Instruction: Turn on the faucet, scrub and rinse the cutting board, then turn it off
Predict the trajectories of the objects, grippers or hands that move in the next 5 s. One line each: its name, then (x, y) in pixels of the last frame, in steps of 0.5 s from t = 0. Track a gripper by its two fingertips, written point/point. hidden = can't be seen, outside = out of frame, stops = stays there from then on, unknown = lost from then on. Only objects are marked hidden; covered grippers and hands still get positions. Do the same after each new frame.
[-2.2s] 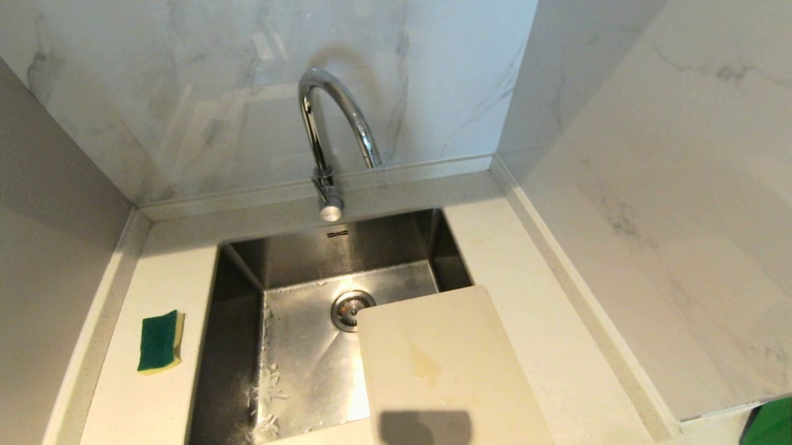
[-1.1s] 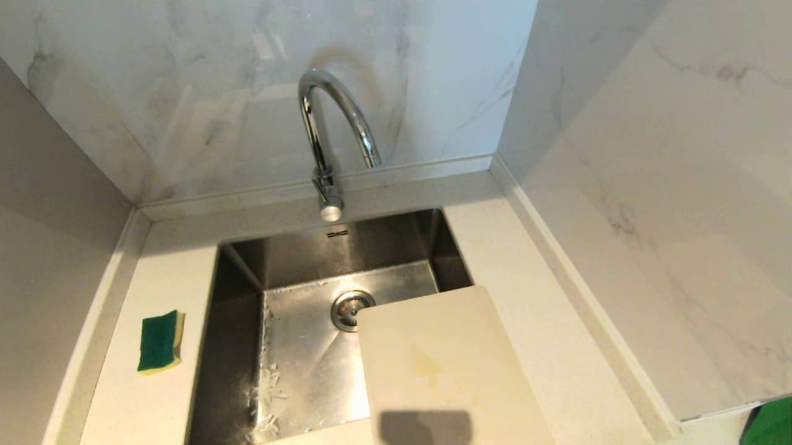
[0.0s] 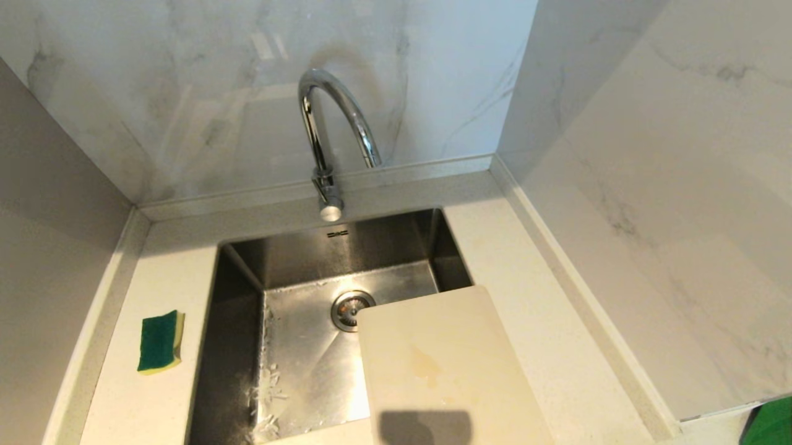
robot's left gripper: outside outside (10, 326)/(11, 327) (116, 205)/(117, 206) (209, 163)/(210, 164) (255, 162)/(256, 162) (278, 160)/(279, 160) (296, 164)/(297, 164) (314, 166)/(314, 165) (320, 176)/(321, 176) (317, 190)/(318, 190)

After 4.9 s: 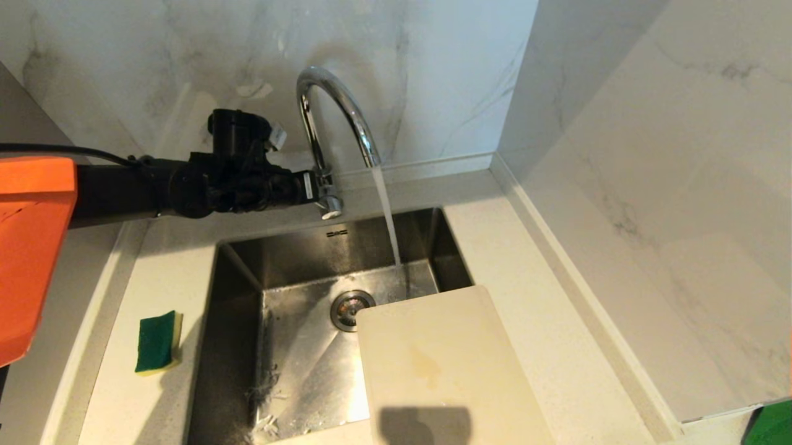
robot's left gripper: (318, 192)/(318, 192) (293, 158)/(293, 157) (182, 171)/(184, 171) (105, 203)/(107, 204) (67, 279)/(69, 279) (86, 341)/(87, 341) (101, 344)/(125, 338) (117, 360)/(162, 344) (131, 356)/(181, 338) (145, 345)/(196, 330) (152, 348)/(182, 342)

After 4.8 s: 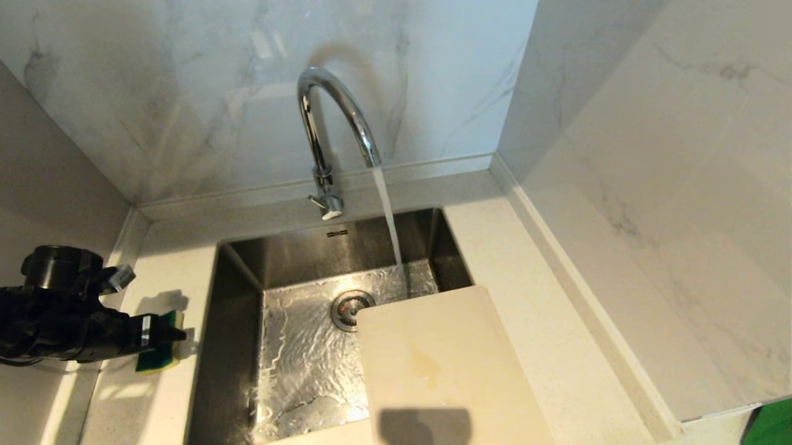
green and yellow sponge: (161, 341) (152, 336) (142, 331) (75, 330) (10, 350) hidden hidden hidden hidden hidden hidden
robot's left gripper: (145, 347)/(187, 338) (167, 346)/(169, 346) (149, 336)/(150, 336) (87, 334)/(89, 334) (2, 356)/(5, 357) outside outside outside outside stops

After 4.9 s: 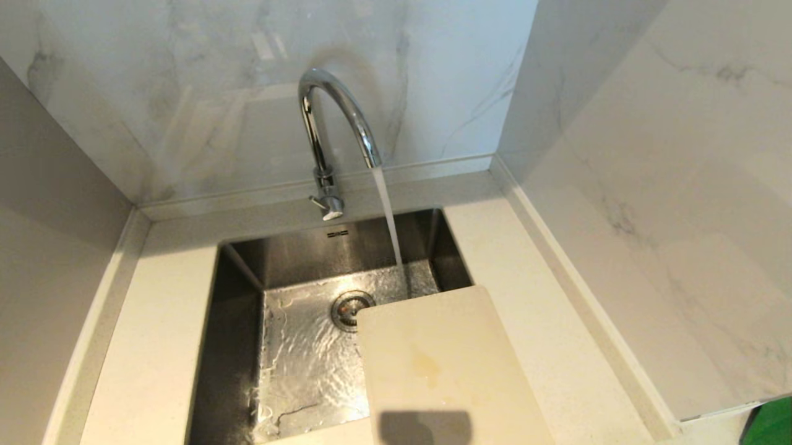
chrome faucet handle: (328, 208) (328, 208) (328, 208) (329, 204) (336, 178) (343, 152) stops
beige cutting board: (458, 413) (458, 413) (458, 413) (458, 408) (455, 361) (453, 314) stops
robot's right gripper: outside outside outside outside outside outside outside outside (620, 395)/(622, 397) (527, 365)/(553, 393) (496, 378)/(539, 424)

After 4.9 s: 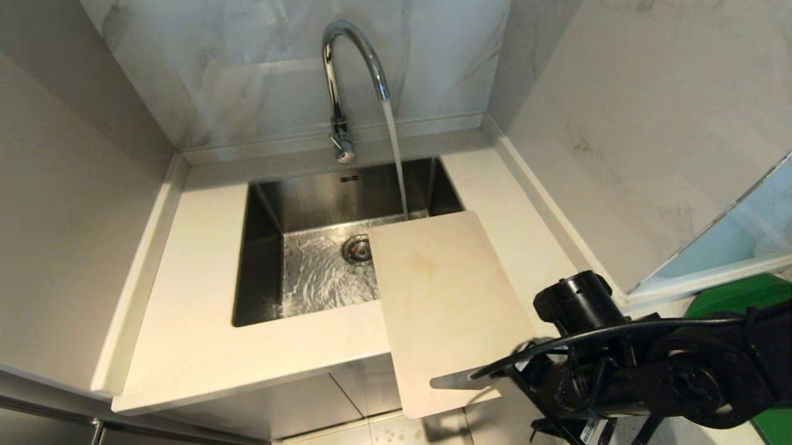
beige cutting board: (453, 313) (453, 313) (453, 313) (453, 313) (454, 316) (454, 316) (455, 321) (456, 325) (455, 331) (448, 337) (446, 342)
robot's right gripper: (497, 377)/(539, 420) (498, 385)/(547, 436) (491, 383)/(542, 437) (490, 392)/outside (488, 394)/outside (480, 391)/(532, 442) (477, 392)/(528, 440) (483, 398)/(526, 438) (499, 414)/(511, 424) (501, 413)/(511, 422) (519, 390)/(529, 399)

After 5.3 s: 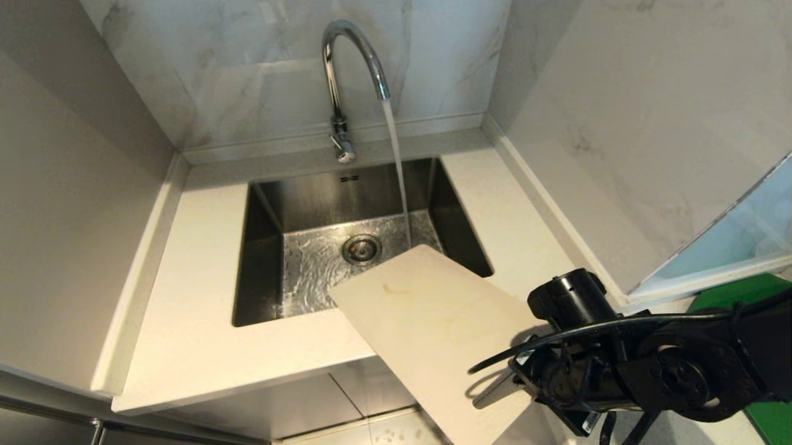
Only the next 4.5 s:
chrome faucet handle: (343, 151) (343, 151) (343, 151) (343, 151) (343, 151) (343, 151) (343, 151) (343, 151) (342, 156) (336, 178)
beige cutting board: (452, 342) (471, 338) (494, 329) (551, 320) (596, 310) (603, 304) (593, 315) (591, 313) (597, 301) (597, 297)
robot's right gripper: (523, 383)/(533, 392) (539, 356)/(549, 365) (562, 337)/(570, 345) (605, 284)/(609, 289) (661, 244)/(663, 251) (675, 236)/(677, 243) (645, 259)/(649, 264) (647, 248)/(650, 252) (654, 230)/(657, 235) (659, 223)/(662, 228)

